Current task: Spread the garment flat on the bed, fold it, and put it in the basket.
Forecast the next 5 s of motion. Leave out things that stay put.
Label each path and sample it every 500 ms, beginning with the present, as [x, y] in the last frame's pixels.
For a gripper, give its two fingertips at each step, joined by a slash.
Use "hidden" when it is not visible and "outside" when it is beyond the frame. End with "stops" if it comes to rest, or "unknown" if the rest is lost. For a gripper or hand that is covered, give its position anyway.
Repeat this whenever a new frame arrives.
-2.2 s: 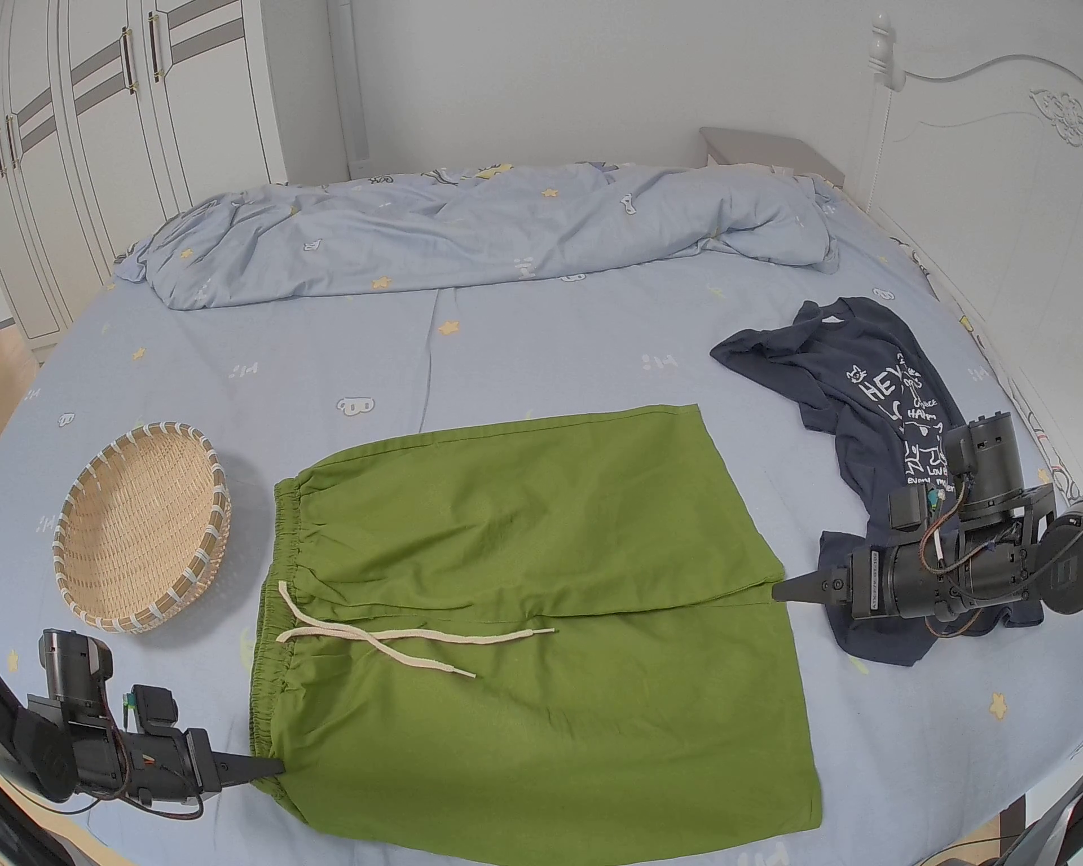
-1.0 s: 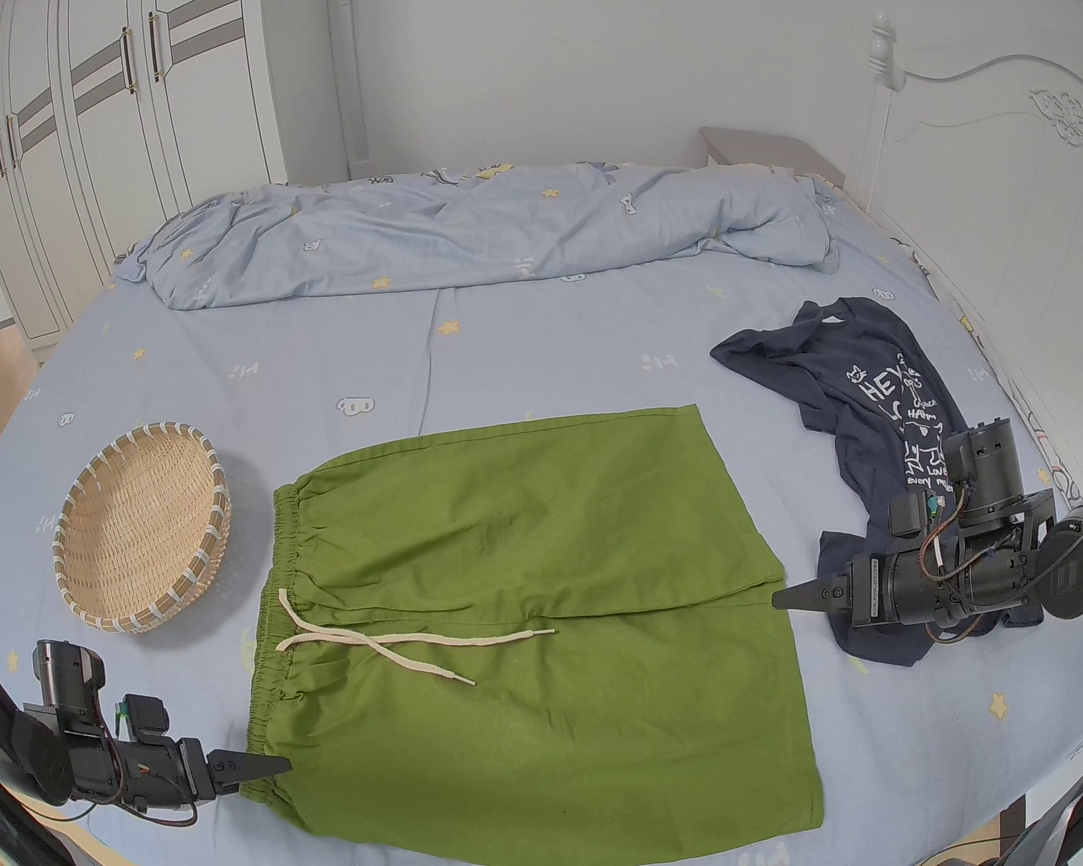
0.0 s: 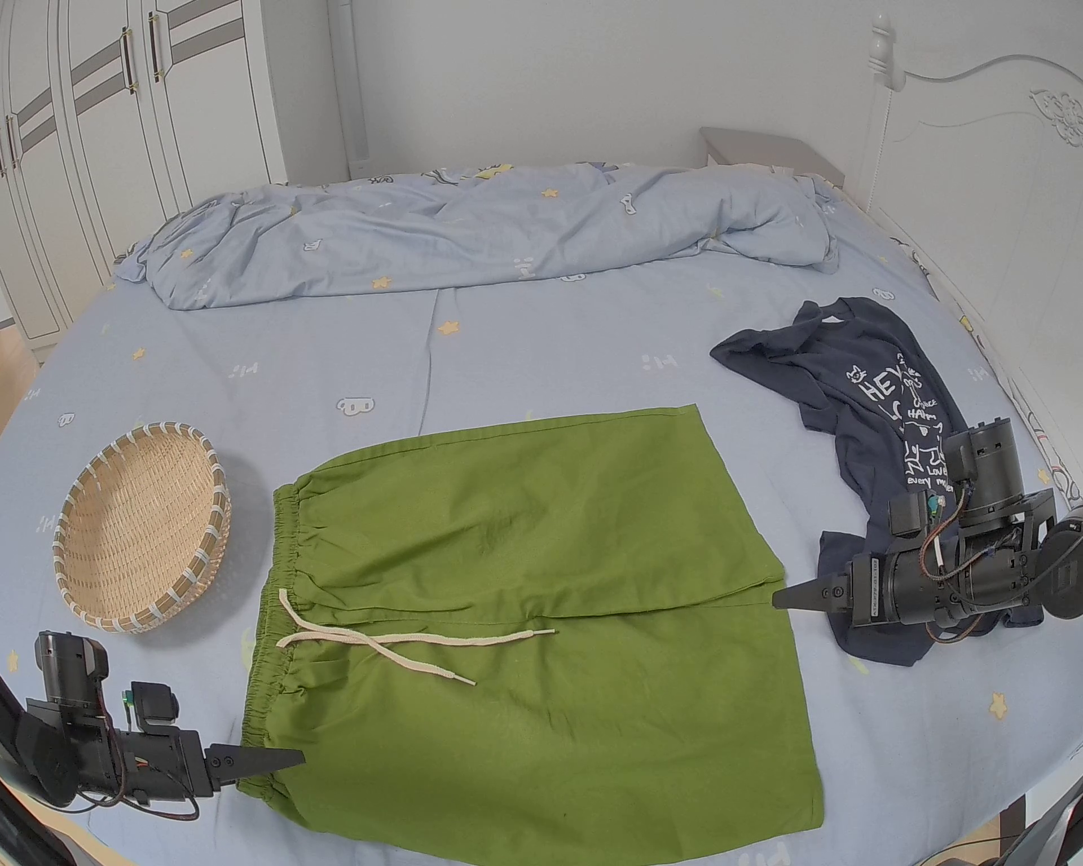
robot's left gripper: [276, 765]/[301, 758] [267, 763]/[288, 757] [271, 772]/[288, 774] [262, 763]/[265, 763] [251, 768]/[255, 768] [254, 772]/[257, 772] [255, 773]/[258, 773] [255, 774]/[258, 773] [255, 773]/[258, 772] [252, 771]/[255, 771] [246, 764]/[249, 763]
robot's right gripper: [776, 600]/[836, 600] [775, 600]/[836, 600] [776, 599]/[836, 600] [776, 603]/[836, 603] [779, 715]/[830, 713] [772, 782]/[820, 777] [761, 829]/[812, 815] [750, 838]/[796, 826] [781, 828]/[789, 826] [812, 846]/[815, 845] [824, 825]/[827, 824]

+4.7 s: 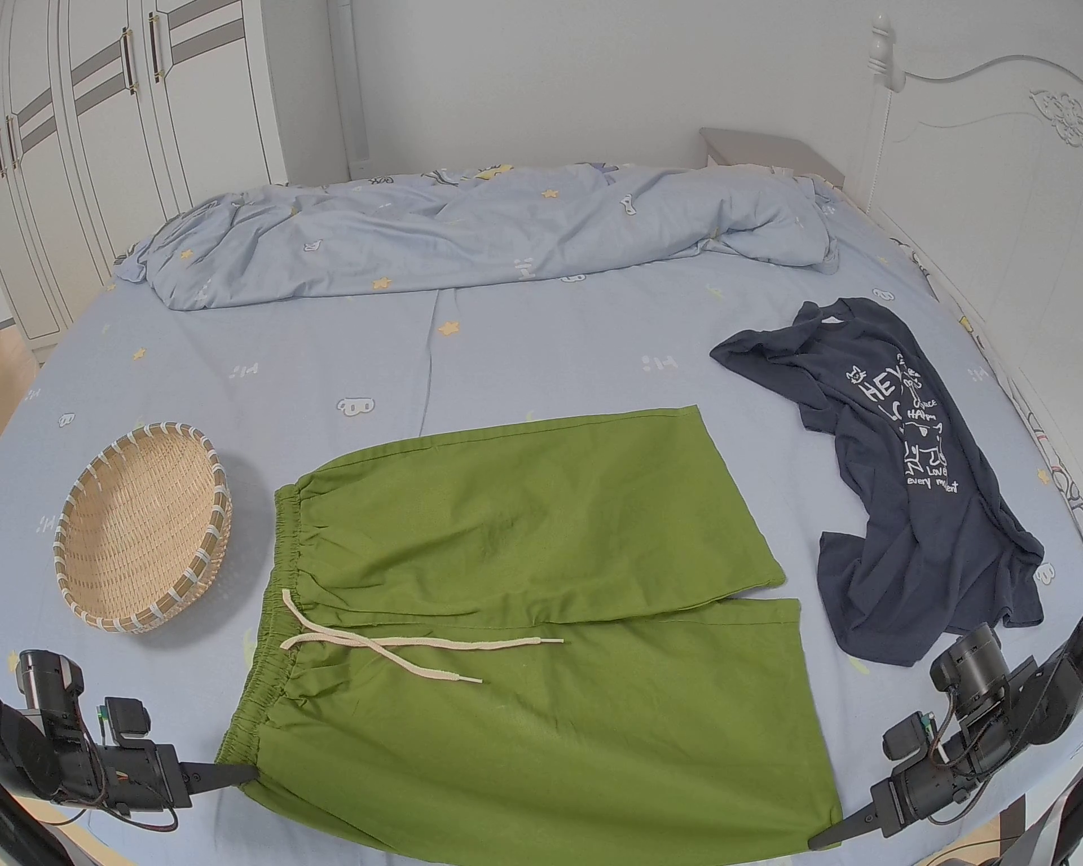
green drawstring shorts: [535, 643] [530, 626] [538, 548] [530, 533] [523, 532] [516, 525] [521, 513] [525, 506] [525, 506] [523, 509] [521, 515]
robot's left gripper: [251, 770]/[255, 769] [236, 745]/[240, 743] [200, 576]/[205, 571] [216, 519]/[221, 513] [221, 519]/[226, 513] [213, 516]/[218, 511] [219, 490]/[224, 485] [231, 466]/[236, 461] [243, 468]/[249, 464] [252, 456]/[258, 452] [258, 459]/[263, 456]
robot's right gripper: [814, 845]/[817, 844] [837, 773]/[840, 772] [852, 535]/[857, 535] [771, 423]/[777, 424] [742, 425]/[749, 426] [769, 463]/[776, 463] [784, 394]/[791, 396] [754, 374]/[760, 376] [732, 365]/[738, 366] [724, 386]/[730, 387] [714, 402]/[719, 403]

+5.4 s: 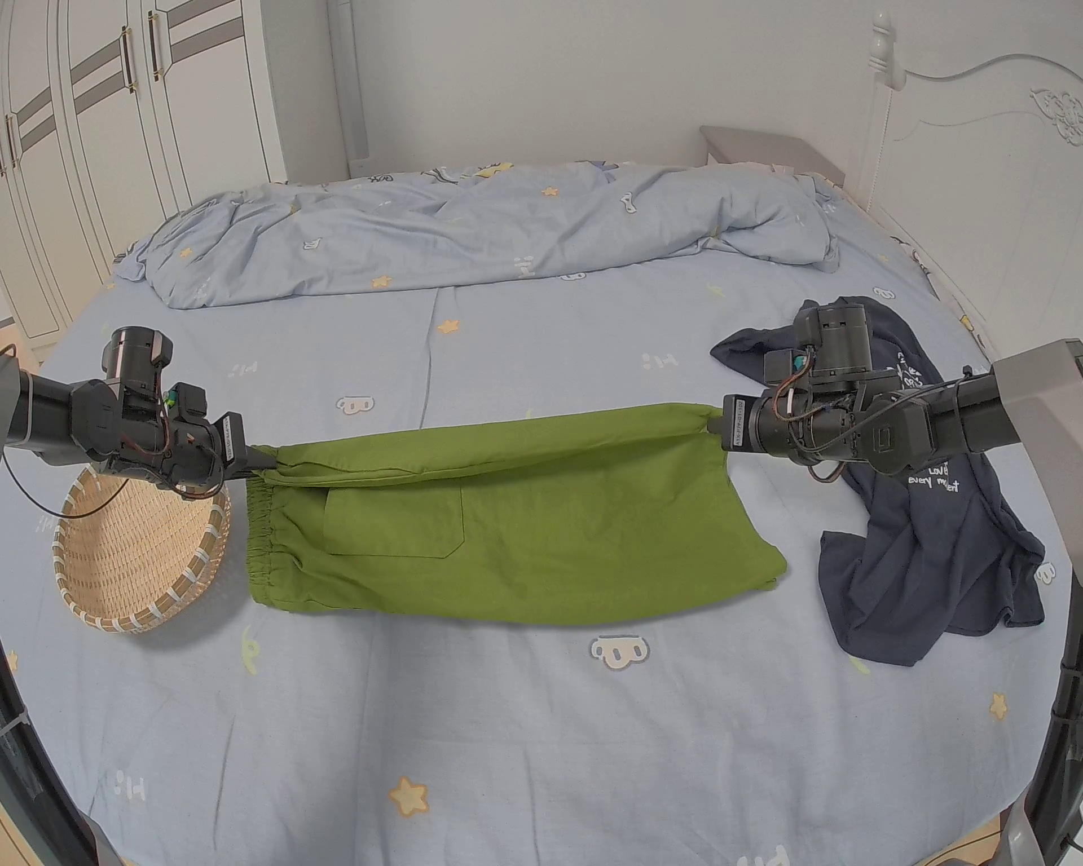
robot's left gripper: [267, 466]/[273, 462] [273, 469]/[279, 466] [280, 467]/[286, 463] [264, 480]/[317, 449] [283, 475]/[339, 440] [305, 438]/[359, 399] [297, 426]/[344, 378] [303, 426]/[354, 375] [280, 505]/[323, 454] [254, 523]/[294, 478] [268, 542]/[310, 504]
robot's right gripper: [712, 425]/[718, 426] [717, 438]/[722, 439] [723, 441]/[728, 442] [691, 439]/[746, 447] [690, 440]/[754, 450] [701, 441]/[764, 453] [714, 427]/[776, 443] [726, 410]/[781, 441] [754, 383]/[796, 432] stops

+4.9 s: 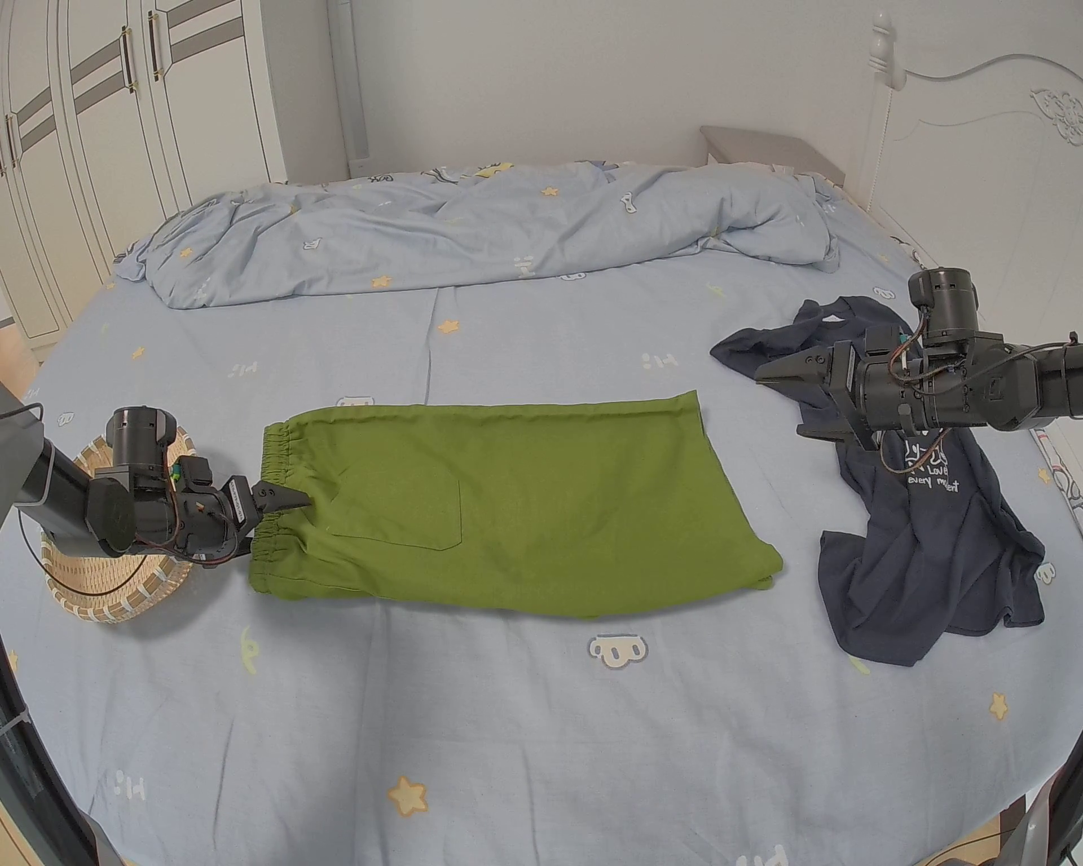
green drawstring shorts: [506, 504] [507, 504] [506, 504] [503, 503] [502, 502] [501, 502] [502, 502] [503, 519] [503, 611] [499, 679] [492, 682]
robot's left gripper: [265, 538]/[308, 500] [291, 550]/[325, 509] [305, 534]/[309, 529] [296, 512]/[301, 506] [292, 506]/[297, 500] [292, 504]/[297, 499] [291, 502]/[296, 496] [288, 514]/[293, 508] [257, 601]/[262, 597] [244, 672]/[250, 670] [238, 668]/[244, 666]
robot's right gripper: [758, 378]/[798, 428] [757, 378]/[798, 428] [757, 379]/[798, 429] [752, 456]/[799, 496] [723, 530]/[773, 560] [703, 550]/[753, 581] [739, 563]/[743, 566] [757, 556]/[762, 559] [784, 673]/[789, 674] [776, 771]/[781, 771] [755, 775]/[814, 768]

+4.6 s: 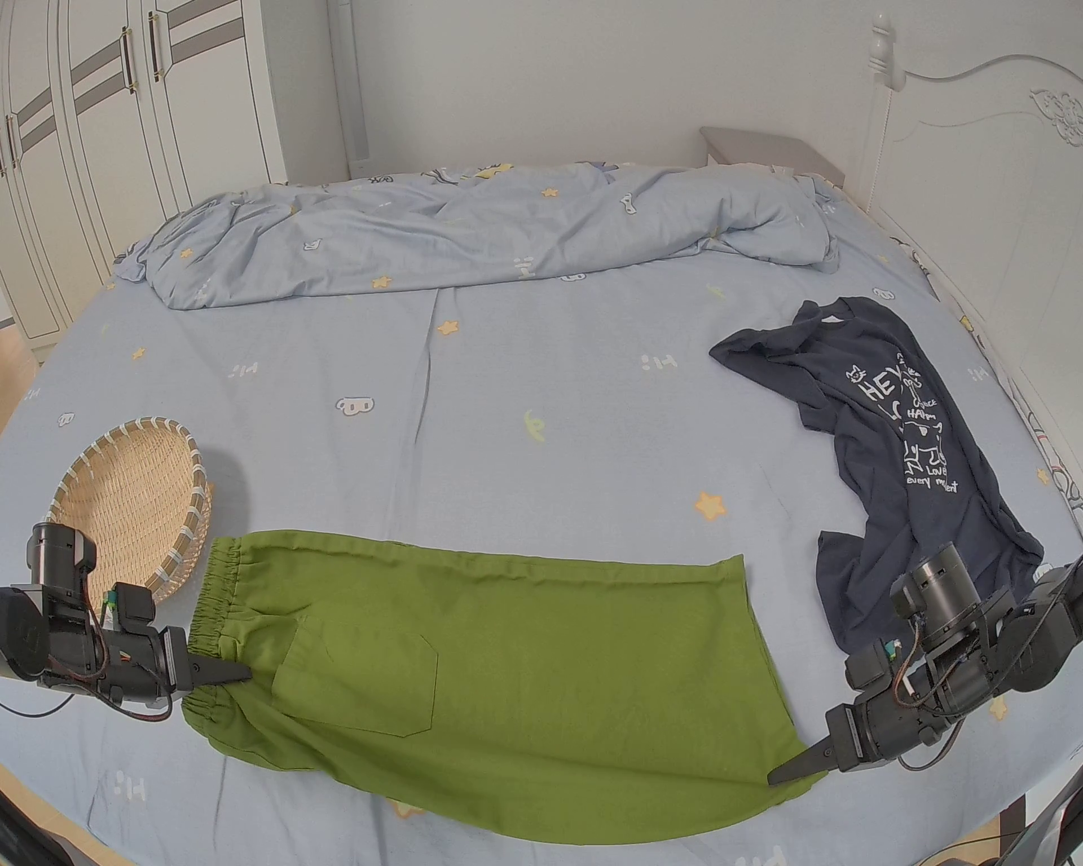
green drawstring shorts: [498, 685] [491, 682] [464, 673] [460, 670] [501, 660] [579, 680] [599, 693] stops
robot's left gripper: [242, 673]/[248, 670] [236, 666]/[242, 664] [206, 642]/[212, 641] [222, 606]/[230, 605] [350, 595]/[363, 598] [514, 647]/[530, 654] [625, 653]/[645, 659] [659, 623]/[787, 628] [572, 589]/[681, 557] [416, 658]/[471, 624] [437, 709]/[496, 693]
robot's right gripper: [772, 779]/[778, 779] [759, 755]/[821, 746] [775, 640]/[834, 643] [775, 644]/[834, 646] [775, 650]/[835, 651] [776, 653]/[836, 654] [776, 656]/[836, 657] [776, 656]/[836, 657] [780, 644]/[839, 645] [785, 637]/[843, 637] [791, 632]/[848, 630]

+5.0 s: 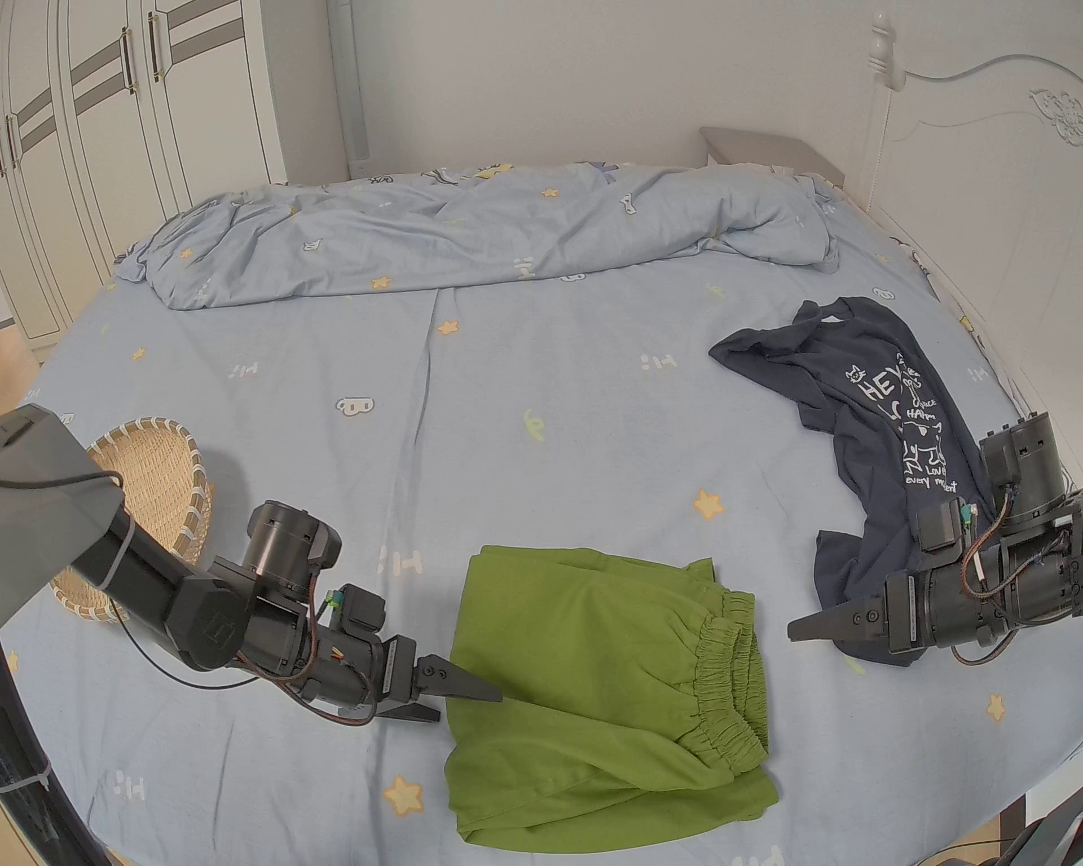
green drawstring shorts: [606, 699] [607, 699] [614, 700] [557, 676] [440, 639] [437, 646] [447, 663] [448, 670] [367, 587] [337, 516] [279, 444]
round woven basket: [129, 519] [129, 519] [129, 519] [129, 519] [130, 520] [144, 524] [193, 531] [255, 540] stops
robot's left gripper: [437, 709]/[496, 693] [503, 692]/[563, 670] [532, 705]/[575, 691] [502, 668]/[508, 664] [394, 576]/[399, 571] [404, 585]/[410, 580] [424, 614]/[431, 610] [415, 631]/[424, 632] [348, 536]/[356, 541] [275, 410]/[282, 414] [223, 332]/[230, 333]
robot's right gripper: [791, 632]/[848, 630] [792, 633]/[848, 631] [791, 633]/[848, 631] [789, 613]/[846, 614] [757, 569]/[818, 577] [749, 592]/[811, 596] [749, 601]/[811, 604] [754, 601]/[816, 603] [763, 592]/[823, 594] stops

